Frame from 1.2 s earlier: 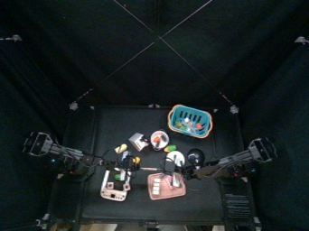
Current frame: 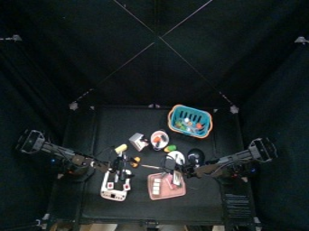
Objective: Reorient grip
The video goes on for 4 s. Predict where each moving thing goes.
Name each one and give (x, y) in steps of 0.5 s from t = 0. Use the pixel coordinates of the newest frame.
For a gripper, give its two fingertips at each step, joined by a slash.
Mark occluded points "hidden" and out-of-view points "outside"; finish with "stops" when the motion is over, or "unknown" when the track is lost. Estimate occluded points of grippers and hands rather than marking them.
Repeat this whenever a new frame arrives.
robot's left gripper: (139, 165)/(136, 178) (136, 161)/(137, 175) (131, 144)/(137, 156) (132, 147)/(136, 158) (140, 169)/(137, 182) (131, 158)/(128, 170) (135, 158)/(132, 170) (138, 161)/(135, 173) (140, 164)/(138, 172)

